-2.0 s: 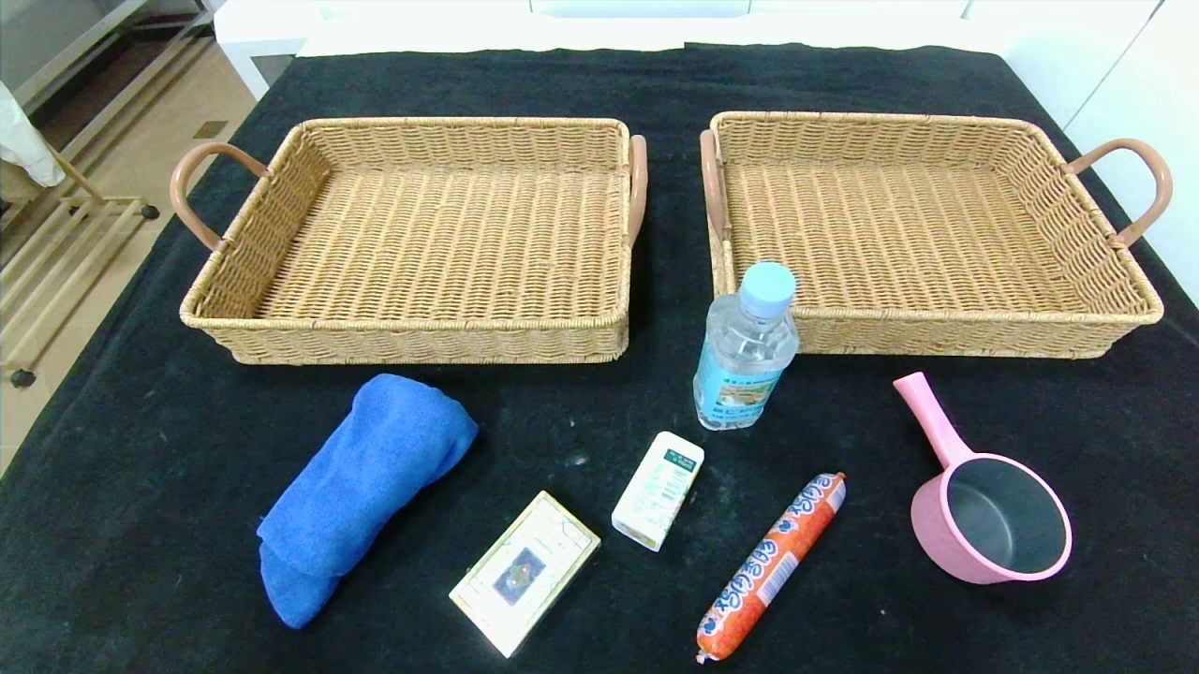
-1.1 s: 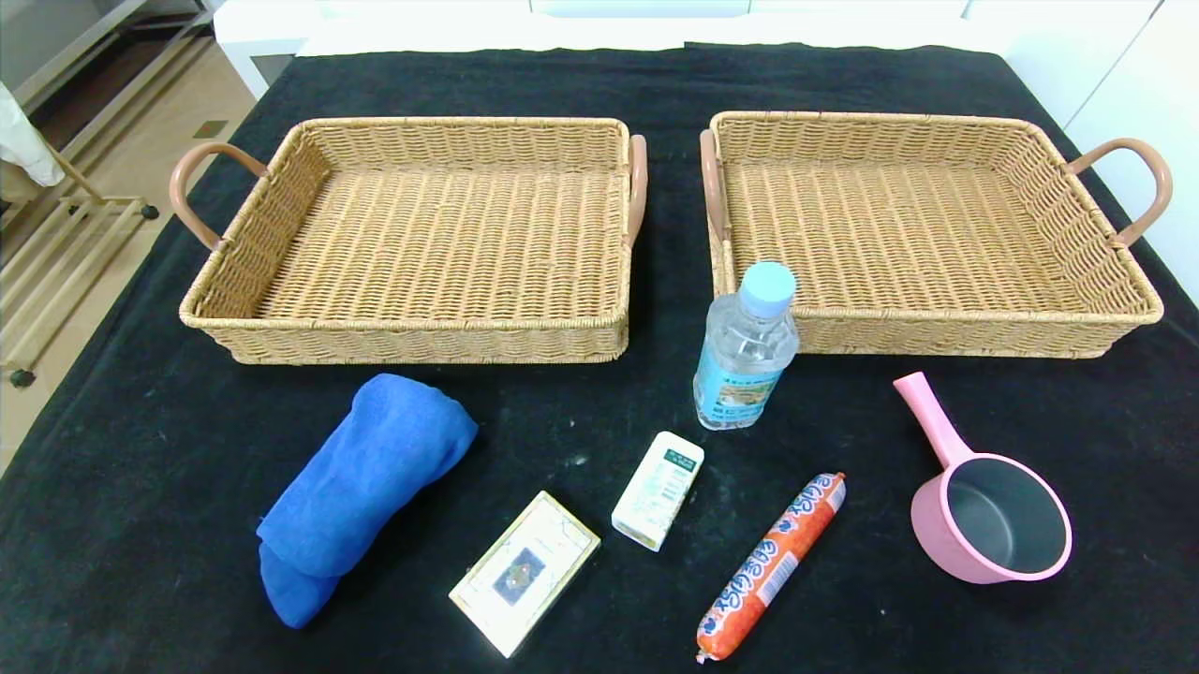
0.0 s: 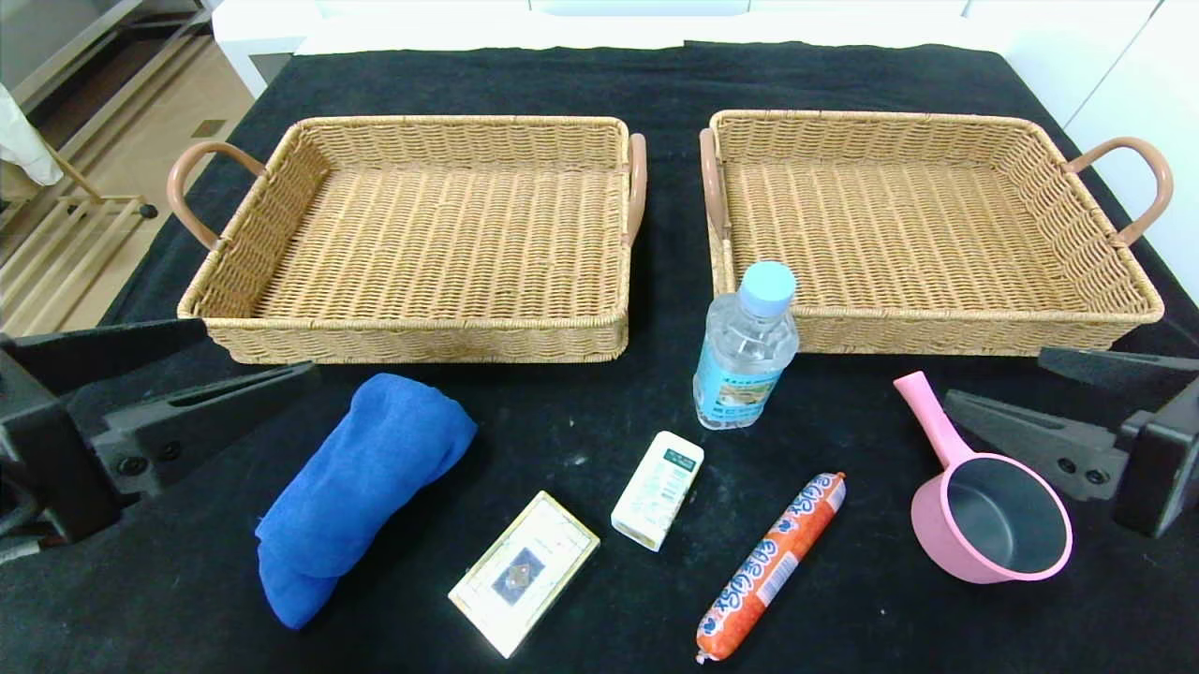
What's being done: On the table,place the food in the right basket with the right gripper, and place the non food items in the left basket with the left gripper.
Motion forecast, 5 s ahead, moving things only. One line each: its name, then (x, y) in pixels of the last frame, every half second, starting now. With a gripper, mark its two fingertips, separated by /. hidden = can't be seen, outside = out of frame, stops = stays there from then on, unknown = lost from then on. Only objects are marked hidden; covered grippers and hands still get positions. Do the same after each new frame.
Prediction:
water bottle with blue cap: (744, 352) (744, 352) (744, 352) (744, 352) (744, 352) (744, 352) (744, 352) (746, 352) (746, 349) (747, 331) (746, 268)
robot's left gripper: (206, 331)/(305, 375) (307, 322)/(399, 380) (322, 326)/(413, 385) (329, 327)/(420, 390) (327, 325)/(418, 389) (321, 322)/(413, 387) stops
robot's right gripper: (956, 400)/(1045, 358) (855, 426)/(947, 374) (757, 425)/(862, 375) (716, 414)/(828, 369) (681, 383)/(796, 350) (682, 343)/(797, 319) (681, 333)/(794, 310) (703, 330)/(772, 316) (704, 329)/(773, 315) (704, 312)/(776, 295) (686, 259)/(766, 242)

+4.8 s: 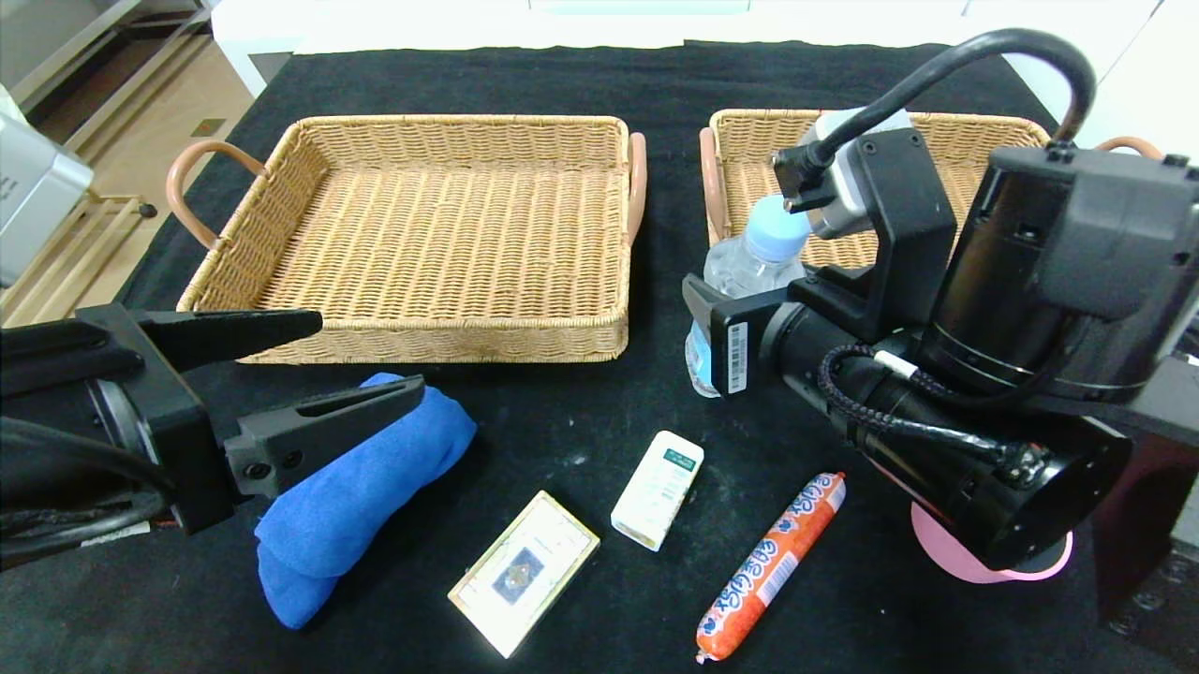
water bottle with blue cap: (746, 301) (751, 217) (837, 131) (909, 128) (981, 126) (1001, 129) (988, 136) (977, 154) (972, 163) stops
robot's right gripper: (694, 283)/(770, 266) (694, 192)/(778, 181) (790, 103)/(869, 101) (908, 57)/(984, 58) (954, 98)/(1024, 97) (974, 103)/(1037, 107) (967, 109)/(1027, 113) (961, 109)/(1036, 114) (961, 105)/(1052, 111) (987, 98)/(1091, 108) (971, 125)/(1086, 136)

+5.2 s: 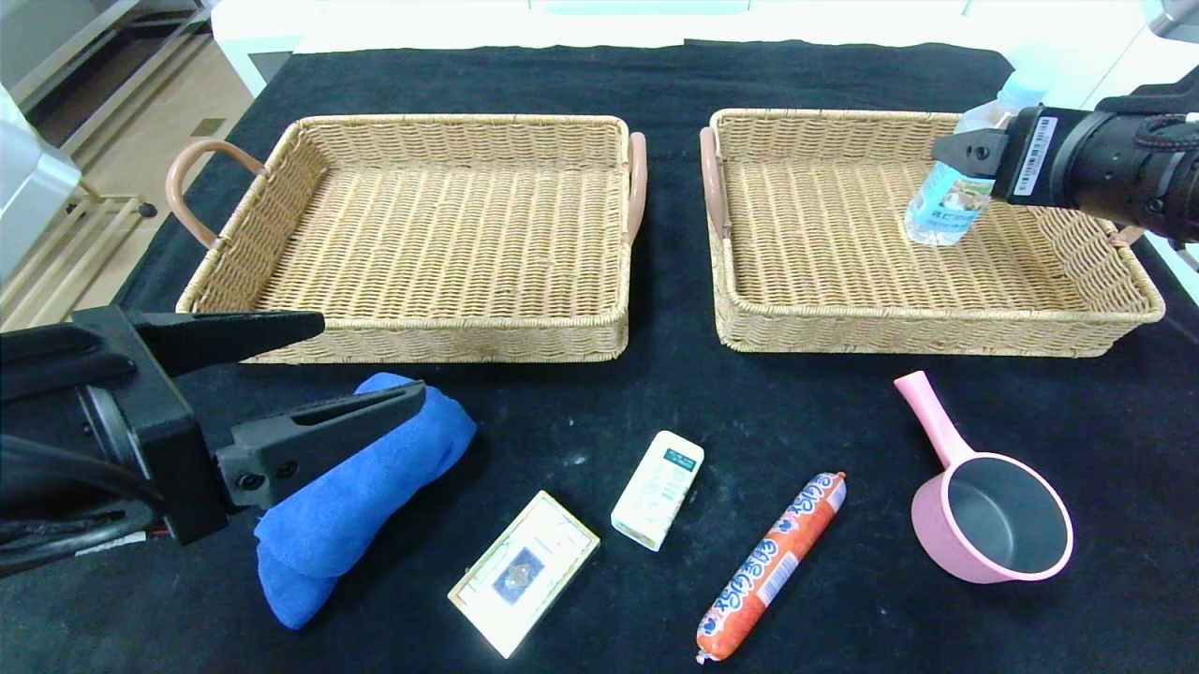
robot's right gripper: (942, 148)/(1060, 159) (881, 214)/(1007, 221) (820, 315)/(947, 314) (747, 367)/(874, 352) (664, 413)/(794, 396) (604, 461)/(731, 444) (590, 495)/(712, 475) (594, 492)/(711, 474) (595, 498)/(710, 479) (624, 497)/(684, 486) (628, 496)/(682, 486)

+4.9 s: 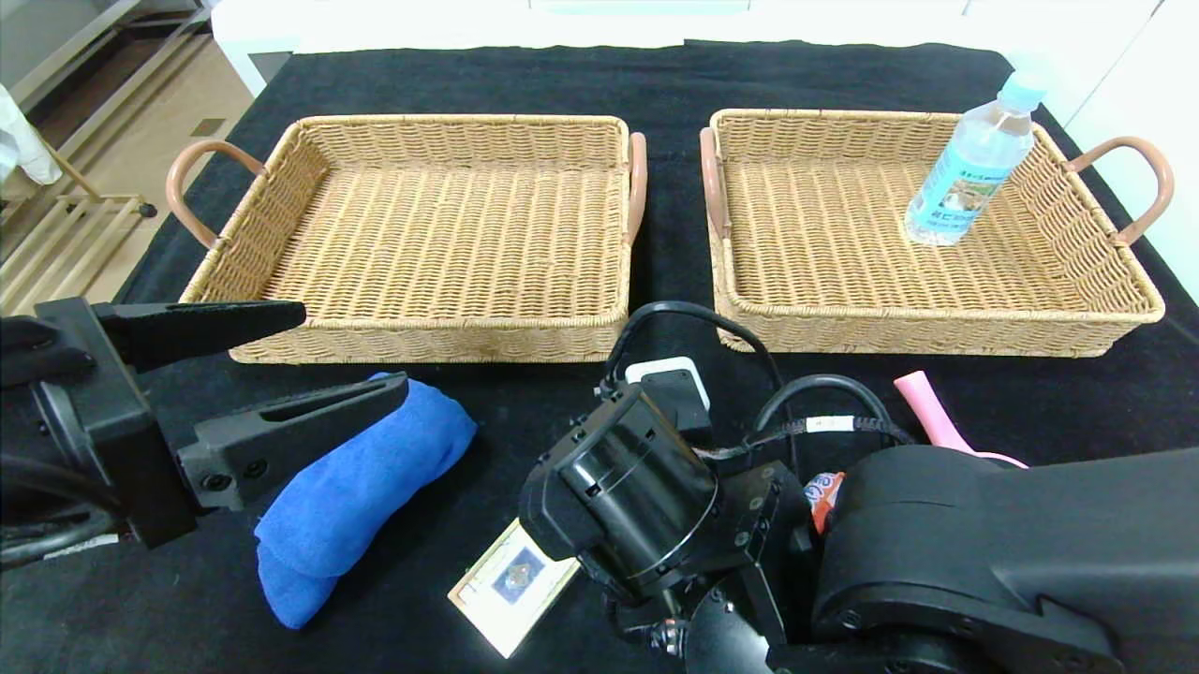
small white carton: hidden hidden hidden (671, 438) (735, 356) (813, 257) (872, 181) (874, 165) (855, 171) (844, 194) (826, 225)
robot's right gripper: (628, 496)/(682, 486) (628, 496)/(682, 486) (624, 506)/(679, 495) (642, 477)/(701, 467) (704, 391)/(764, 386) (802, 280)/(858, 283) (853, 199)/(905, 207) (854, 181)/(901, 189) (831, 191)/(874, 198) (824, 205)/(868, 211) (810, 205)/(882, 216)

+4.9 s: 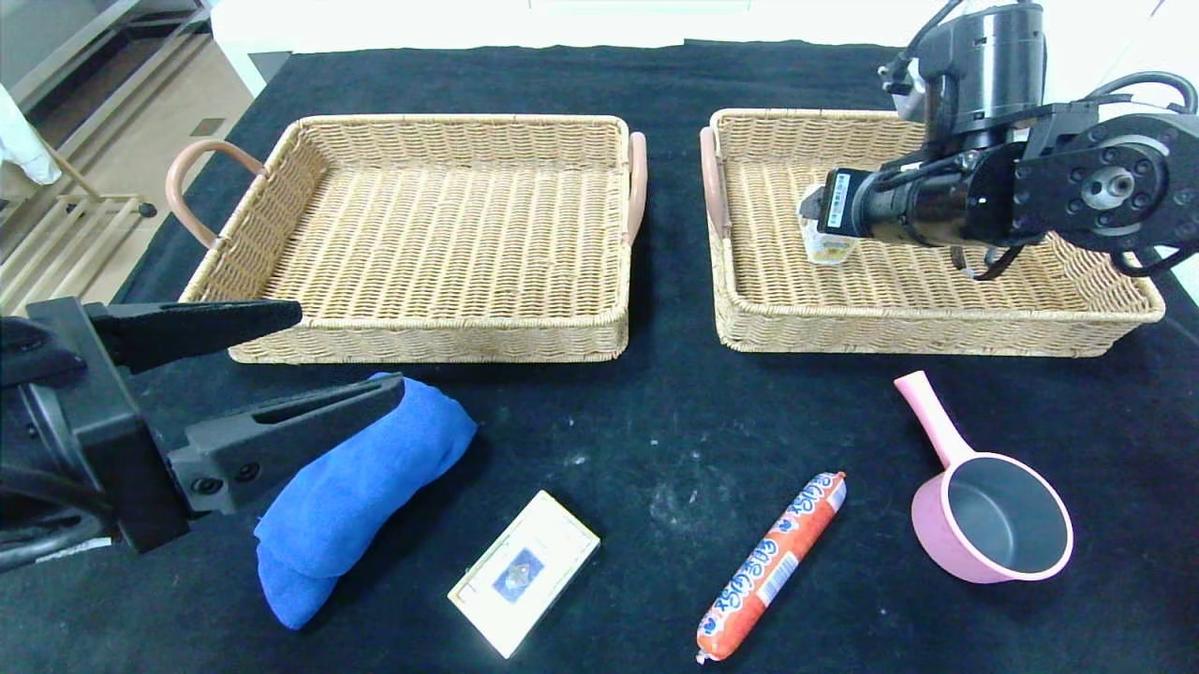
robot's right gripper: (811, 205)/(881, 216) (809, 196)/(894, 209) (811, 207)/(910, 219) (804, 267)/(920, 282) (787, 369)/(916, 386) (755, 446)/(884, 466) (732, 503)/(860, 521) (723, 524)/(847, 541) (718, 533)/(841, 548) (747, 540)/(810, 547) (763, 542)/(794, 546)

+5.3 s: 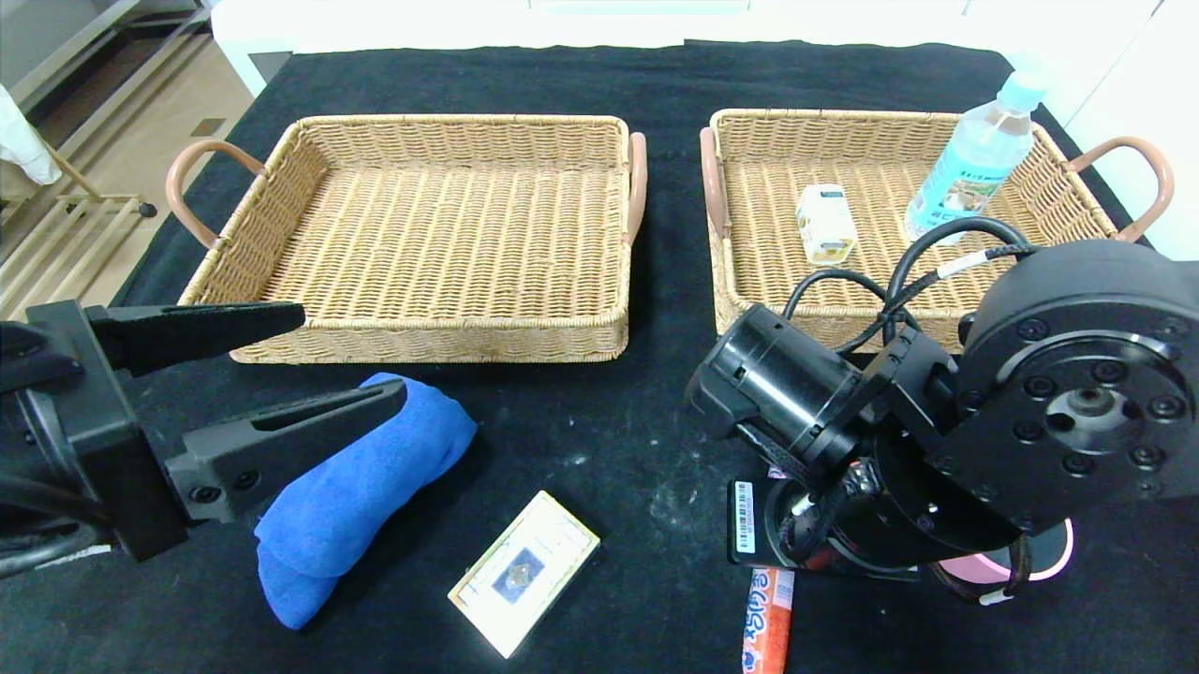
orange wrapped sausage: (772, 573) (779, 562) (797, 509) (820, 371) (869, 242) (898, 176) (913, 150) (921, 157) (905, 172) (863, 200) (856, 206)
robot's right gripper: (762, 543)/(794, 547) (764, 539)/(796, 542) (778, 485)/(812, 486) (798, 352)/(829, 354) (856, 228)/(886, 233) (883, 159)/(911, 164) (898, 139)/(925, 142) (907, 152)/(934, 155) (893, 156)/(946, 160) (876, 161)/(959, 167) (874, 180)/(969, 184)

